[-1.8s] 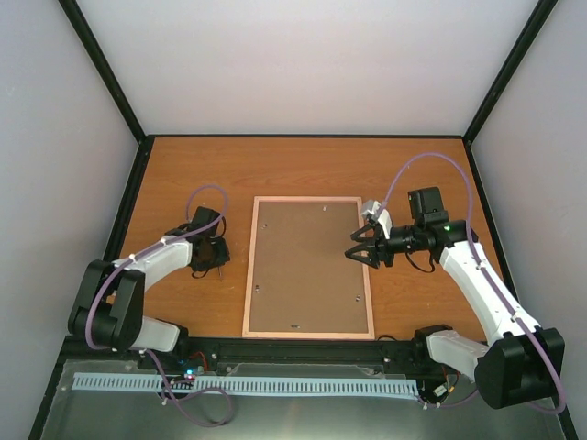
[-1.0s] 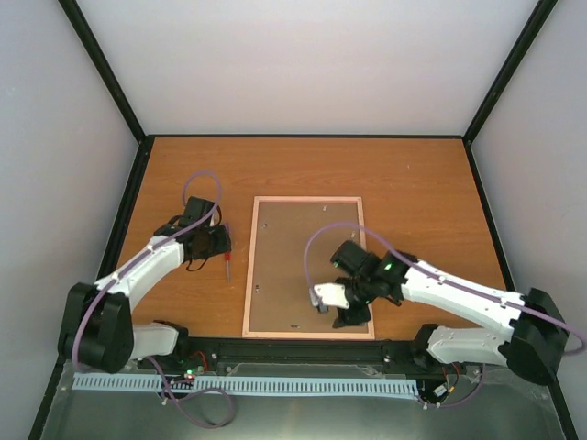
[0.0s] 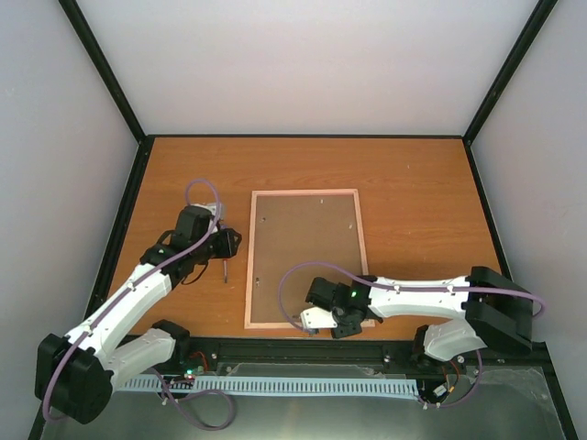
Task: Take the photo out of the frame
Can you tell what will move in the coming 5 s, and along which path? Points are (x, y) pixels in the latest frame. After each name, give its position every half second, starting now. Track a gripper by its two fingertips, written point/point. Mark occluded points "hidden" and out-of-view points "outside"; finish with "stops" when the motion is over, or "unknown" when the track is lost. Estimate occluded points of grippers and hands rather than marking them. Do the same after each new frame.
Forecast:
pink picture frame: (307, 257) (307, 241) (307, 241) (307, 238) (345, 221) (345, 225) (344, 227) (342, 225) (340, 220) (346, 215) (353, 221)
brown backing board: (307, 257) (307, 241) (307, 241) (307, 238) (345, 221) (345, 225) (344, 227) (342, 225) (340, 219) (346, 214) (353, 220)
robot's left gripper: (227, 238)/(240, 237) (234, 235)/(246, 235) (240, 234)/(253, 237) (242, 233)/(254, 237) (280, 251)/(293, 269) (303, 263)/(310, 287) (316, 262)/(318, 281) (313, 262)/(313, 269) (321, 247)/(322, 255) (325, 245)/(326, 253) (332, 227)/(339, 252)
robot's right gripper: (337, 328)/(332, 310) (340, 307)/(339, 288) (339, 307)/(338, 291) (340, 301)/(340, 297) (362, 279)/(362, 275) (367, 281)/(367, 277) (365, 282)/(365, 278) (363, 279)/(364, 273) (371, 268)/(374, 240) (387, 261)/(388, 234) (392, 246)/(392, 238)

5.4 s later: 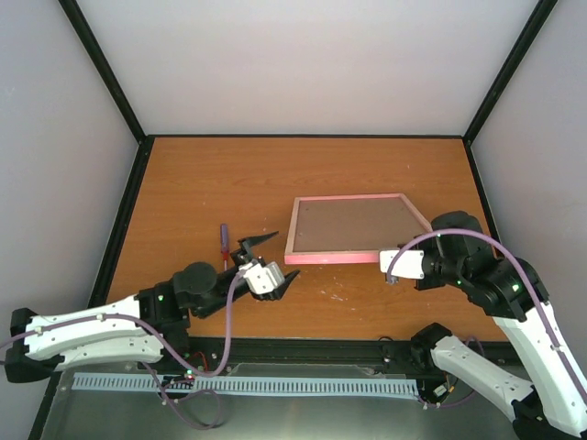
pink picture frame: (360, 226) (356, 247) (356, 256) (355, 222) (339, 190) (353, 199) (375, 215) (378, 218) stops
sunset photo: hidden hidden hidden (353, 214) (338, 193) (353, 200) (375, 215) (378, 219) stops
white mat border: hidden hidden hidden (353, 214) (338, 193) (353, 200) (375, 215) (378, 219) stops
clear plastic sheet: hidden hidden hidden (353, 214) (338, 193) (353, 200) (375, 215) (378, 219) stops
brown backing board: (360, 225) (354, 245) (352, 253) hidden hidden hidden hidden hidden hidden hidden hidden
robot's left gripper: (279, 232)/(299, 269) (284, 253)/(295, 280) (293, 265)/(297, 276) (297, 233)/(302, 243) (279, 171)/(284, 176) (299, 181)/(302, 182) (321, 179)/(323, 178) (315, 184)/(324, 179) (282, 172)/(300, 167) (289, 208)/(308, 206) (300, 211)/(318, 208)
robot's right gripper: (401, 256)/(401, 247) (403, 269)/(403, 260) (402, 274)/(401, 265) (404, 253)/(416, 221) (392, 211)/(410, 182) (391, 207)/(409, 180) (374, 239)/(389, 220) (391, 221)/(410, 211) (401, 214)/(425, 205) (416, 211)/(439, 206) (415, 227)/(436, 224)

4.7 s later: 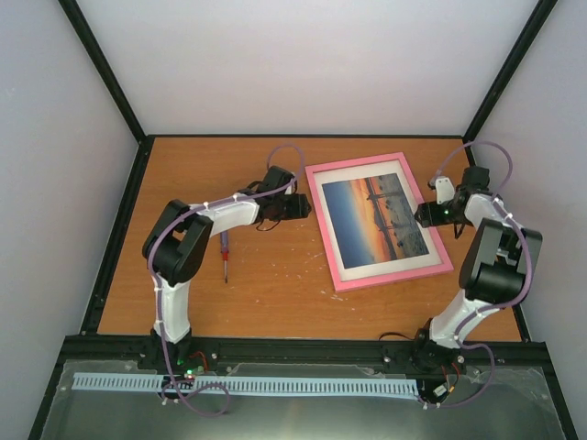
robot's left gripper: (292, 211)/(310, 209) (303, 210)/(321, 206) (319, 204)/(335, 201) (329, 198)/(344, 196) (317, 193)/(334, 192) (305, 203)/(322, 204) (304, 207)/(321, 209) (309, 205)/(326, 207) (320, 218)/(330, 219) (324, 216)/(329, 216) (322, 200)/(328, 200)
robot's right gripper: (415, 217)/(437, 213) (414, 229)/(434, 226) (417, 245)/(436, 241) (422, 263)/(444, 261) (443, 240)/(468, 238) (407, 226)/(429, 220) (401, 224)/(424, 218) (405, 219)/(430, 214) (405, 220)/(429, 215) (404, 220)/(428, 214) (388, 231)/(404, 218)

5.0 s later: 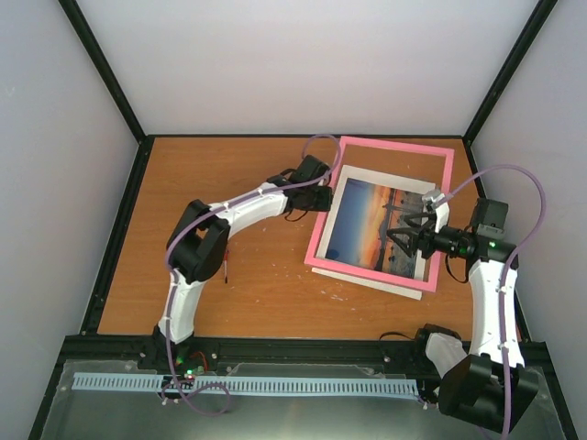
pink picture frame: (382, 212) (320, 192) (286, 190) (269, 197) (252, 200) (244, 201) stops
purple and red screwdriver: (225, 251) (225, 251) (222, 252) (216, 253) (204, 256) (199, 258) stops
robot's left gripper: (322, 200)/(327, 200) (250, 195)/(255, 194) (230, 196)/(235, 194) (215, 207)/(220, 205) (197, 216)/(203, 213) (188, 207)/(201, 200) (259, 189)/(277, 189) (302, 247)/(323, 252) (309, 254)/(328, 257) (314, 253)/(332, 254) (318, 253)/(333, 253)
robot's right gripper: (388, 231)/(404, 218) (386, 234)/(400, 220) (386, 234)/(400, 220) (386, 235)/(399, 220) (386, 235)/(399, 220) (387, 233)/(402, 219) (407, 224)/(434, 215) (416, 250)/(442, 246) (414, 266)/(435, 262) (416, 260)/(431, 254) (411, 267)/(421, 263)

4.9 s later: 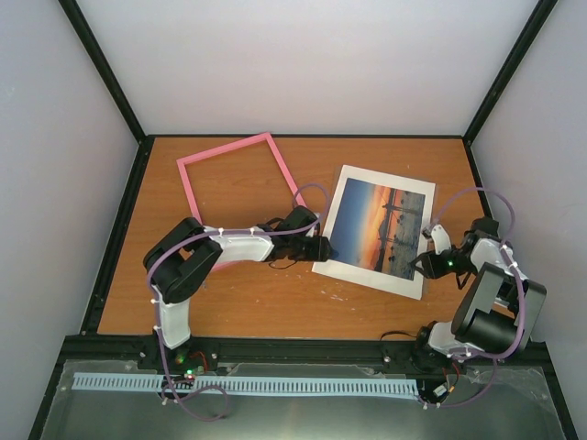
clear plastic sheet: (376, 228) (379, 227) (379, 227) (379, 227) (379, 227) (379, 227) (379, 227) (384, 225) (390, 221) (394, 218) (394, 218)
robot's left gripper: (316, 253)/(333, 253) (321, 252)/(335, 252) (322, 248)/(336, 247) (316, 258)/(330, 258) (317, 261)/(330, 262) (317, 264)/(330, 264) (318, 266)/(331, 267) (327, 263)/(339, 263) (360, 263)/(371, 267) (341, 245)/(356, 252) (320, 253)/(336, 256)
robot's right gripper: (412, 265)/(421, 261) (410, 271)/(419, 267) (415, 269)/(426, 264) (418, 270)/(431, 264) (418, 270)/(433, 264) (418, 270)/(433, 263) (418, 269)/(433, 263) (419, 269)/(434, 263) (420, 264)/(435, 257) (419, 260)/(434, 253) (418, 270)/(432, 265)

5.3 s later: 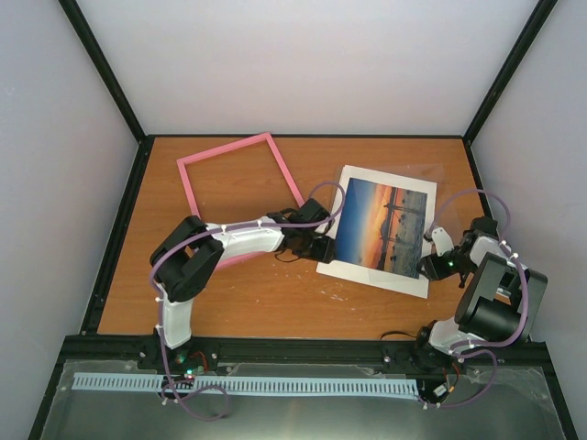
white mat border: (379, 228) (379, 228) (379, 228) (380, 229) (383, 230) (392, 227) (407, 225) (414, 225) stops
clear plastic sheet: (393, 218) (393, 218) (393, 218) (393, 218) (394, 217) (397, 215) (403, 212) stops
robot's left gripper: (320, 254)/(335, 257) (322, 258)/(337, 261) (319, 258)/(335, 260) (322, 259)/(337, 262) (324, 261)/(338, 263) (342, 256)/(355, 259) (370, 261)/(382, 266) (364, 269)/(377, 277) (302, 244)/(332, 253) (321, 253)/(336, 257) (324, 279)/(336, 280)
robot's right gripper: (418, 270)/(433, 264) (418, 269)/(433, 263) (418, 270)/(432, 264) (418, 269)/(432, 263) (418, 269)/(433, 263) (418, 272)/(432, 266) (418, 270)/(433, 263) (416, 271)/(431, 265) (408, 261)/(422, 255) (400, 261)/(414, 254) (401, 265)/(415, 257)

